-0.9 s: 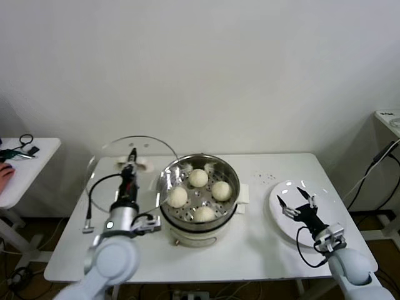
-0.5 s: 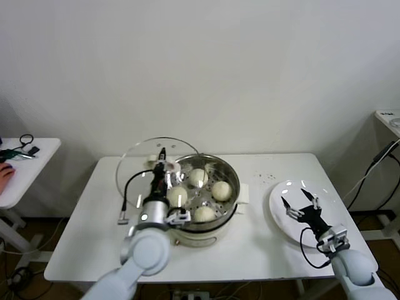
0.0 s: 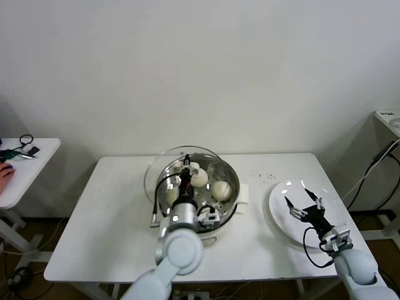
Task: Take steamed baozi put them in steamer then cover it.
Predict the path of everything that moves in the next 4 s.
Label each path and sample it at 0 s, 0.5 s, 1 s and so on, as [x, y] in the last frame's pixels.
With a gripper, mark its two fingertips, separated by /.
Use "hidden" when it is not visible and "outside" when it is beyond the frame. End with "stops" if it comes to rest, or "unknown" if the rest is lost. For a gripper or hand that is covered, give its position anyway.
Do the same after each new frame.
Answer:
glass lid with white handle: [186, 179] [200, 184] [199, 188] stops
robot's left gripper: [187, 153]/[187, 155] [199, 157]/[199, 159] [201, 161]/[201, 163] [200, 161]/[200, 163] [197, 161]/[197, 164] [193, 159]/[196, 172] [187, 158]/[194, 178] [148, 158]/[166, 176] [120, 176]/[146, 187]

